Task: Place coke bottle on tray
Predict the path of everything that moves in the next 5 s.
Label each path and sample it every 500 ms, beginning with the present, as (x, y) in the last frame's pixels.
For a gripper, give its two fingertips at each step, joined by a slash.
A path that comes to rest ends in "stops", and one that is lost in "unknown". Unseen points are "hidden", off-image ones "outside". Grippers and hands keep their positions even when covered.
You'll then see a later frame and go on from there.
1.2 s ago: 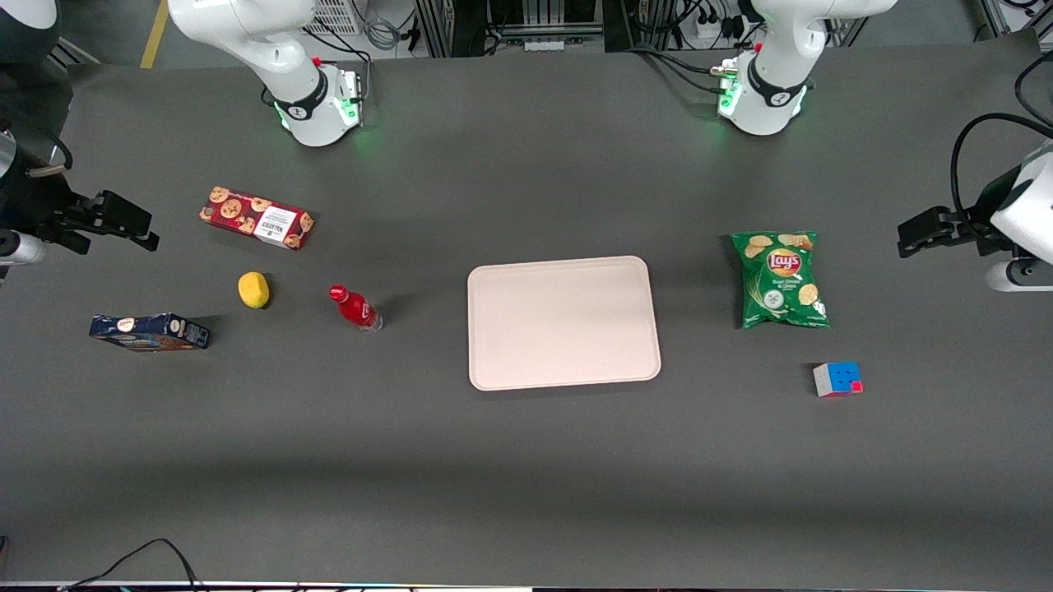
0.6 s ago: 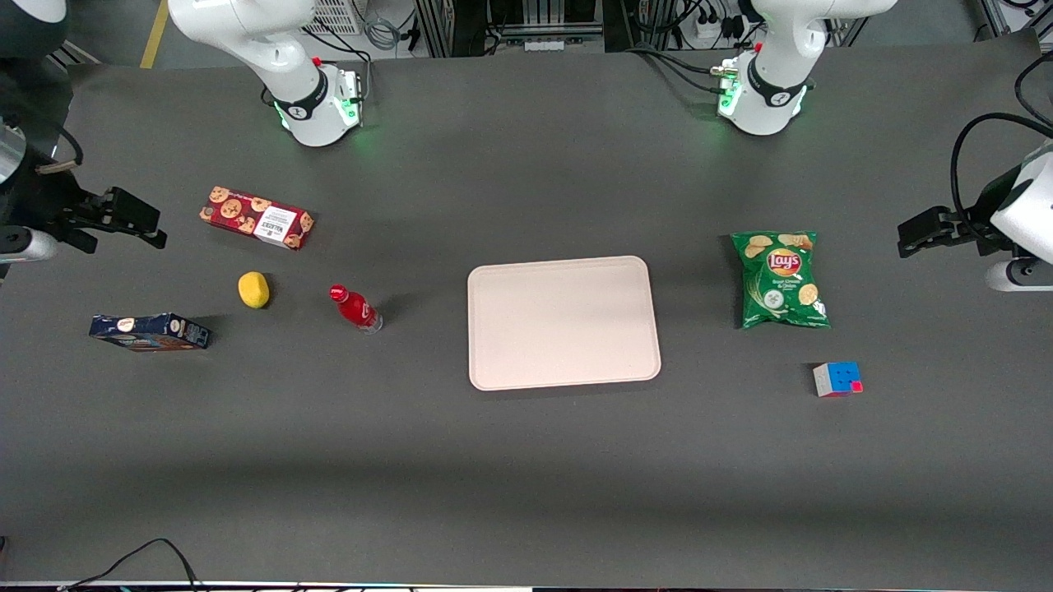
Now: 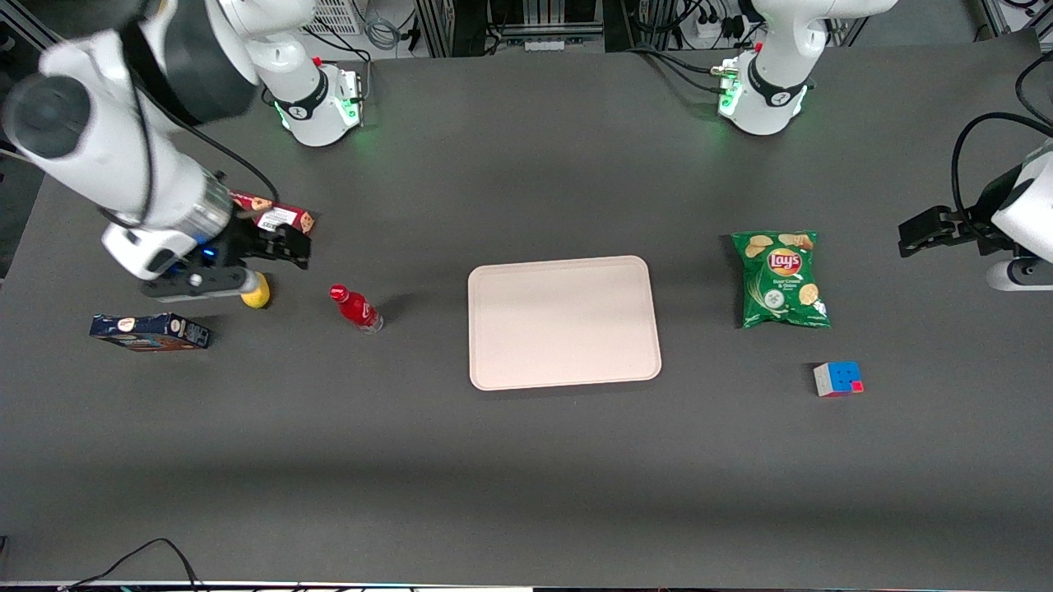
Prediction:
red coke bottle: (357, 309) (357, 309) (357, 309) (357, 310) (359, 311) (387, 279) (414, 247) (455, 280) (488, 313) (486, 320) (485, 322)
gripper: (248, 271)/(305, 265) (311, 290)/(359, 283) (319, 294)/(365, 288) (330, 297)/(358, 293) (334, 299)/(350, 297) (306, 256)/(325, 255) (379, 216)/(400, 215) (464, 268)/(482, 268) (479, 297)/(495, 298) (475, 300)/(493, 301) (456, 302)/(502, 307)

